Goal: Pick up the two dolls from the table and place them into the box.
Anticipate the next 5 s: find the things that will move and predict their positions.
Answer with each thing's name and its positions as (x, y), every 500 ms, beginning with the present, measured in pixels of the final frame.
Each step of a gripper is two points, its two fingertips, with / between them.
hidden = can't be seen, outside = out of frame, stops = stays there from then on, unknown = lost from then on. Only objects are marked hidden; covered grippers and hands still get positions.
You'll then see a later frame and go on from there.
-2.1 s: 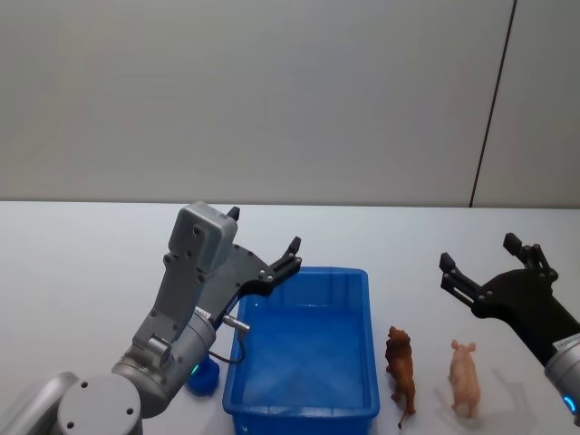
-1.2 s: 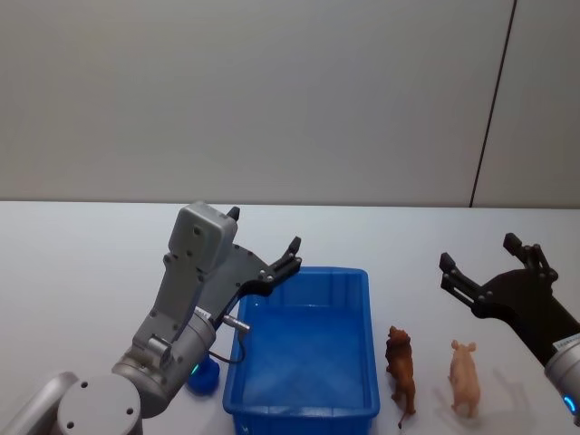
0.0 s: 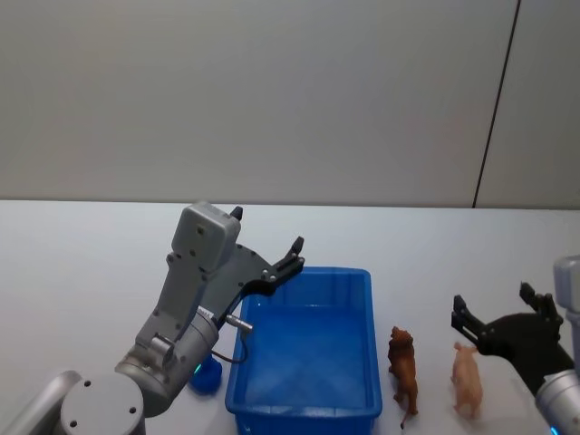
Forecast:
pink toy pig: (465, 379) (465, 379) (465, 379) (465, 378) (466, 377) (471, 356) (465, 315) (403, 308) (340, 301) (300, 371) (283, 386)
robot's right gripper: (453, 305)/(514, 291) (448, 337)/(507, 324) (441, 359)/(497, 346) (438, 378)/(493, 365) (447, 386)/(481, 379) (461, 370)/(483, 366) (450, 329)/(473, 323) (401, 304)/(423, 296) (332, 307)/(351, 296) (279, 323)/(316, 299) (294, 320)/(343, 295)

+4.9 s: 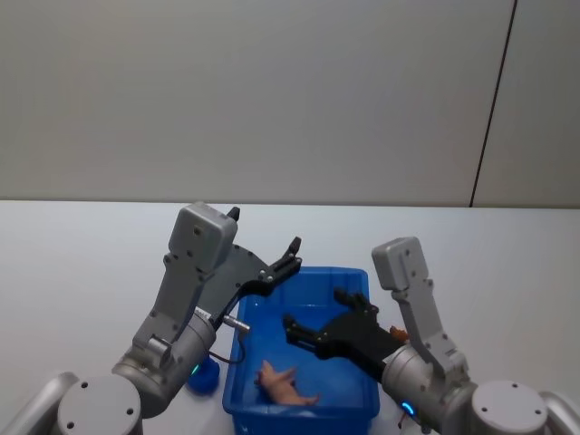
brown toy lion: (401, 370) (401, 370) (401, 370) (401, 370) (401, 369) (403, 369) (406, 366) (400, 347) (387, 308) (348, 290) (288, 339)
robot's right gripper: (286, 322)/(334, 295) (337, 321)/(390, 299) (381, 329)/(437, 310) (392, 347)/(448, 330) (386, 368)/(441, 351) (381, 376)/(430, 362) (391, 380)/(416, 372) (391, 366)/(409, 361) (379, 321)/(397, 315) (345, 298)/(369, 288) (315, 318)/(362, 298)

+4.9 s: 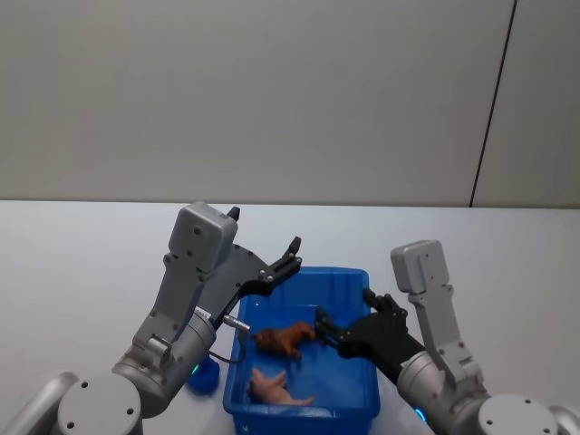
robot's left gripper: (234, 210)/(292, 238) (234, 210)/(292, 238) (234, 210)/(292, 238) (234, 210)/(292, 238) (226, 216)/(284, 242) (201, 241)/(259, 261) (178, 275)/(235, 291) (159, 302)/(215, 316) (153, 316)/(207, 329) (157, 326)/(209, 341) (163, 337)/(211, 352)
robot's right gripper: (317, 316)/(360, 298) (328, 314)/(381, 293) (380, 305)/(438, 289) (414, 308)/(474, 294) (424, 308)/(485, 296) stops

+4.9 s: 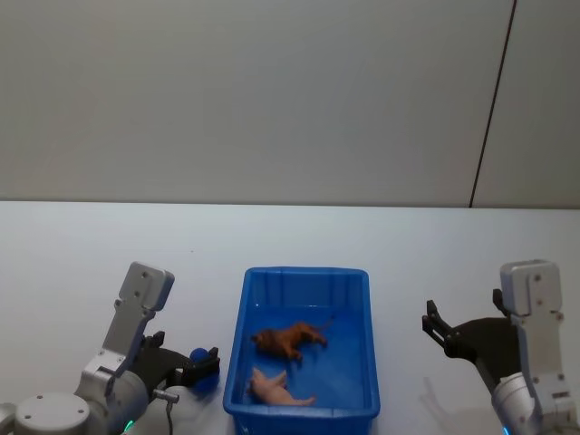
blue rubber duck: (201, 372) (201, 372) (202, 370) (199, 349) (215, 320) (250, 296) (289, 286) (298, 283) (304, 318) (324, 373) (329, 373)
robot's left gripper: (160, 335)/(211, 351) (179, 348)/(209, 358) (190, 352)/(205, 357) (190, 336)/(201, 340) (204, 305)/(211, 308) (249, 279)/(253, 282) (293, 270)/(297, 273) (298, 268)/(302, 271) (283, 263)/(300, 277) (271, 258)/(309, 289) (267, 257)/(312, 294)

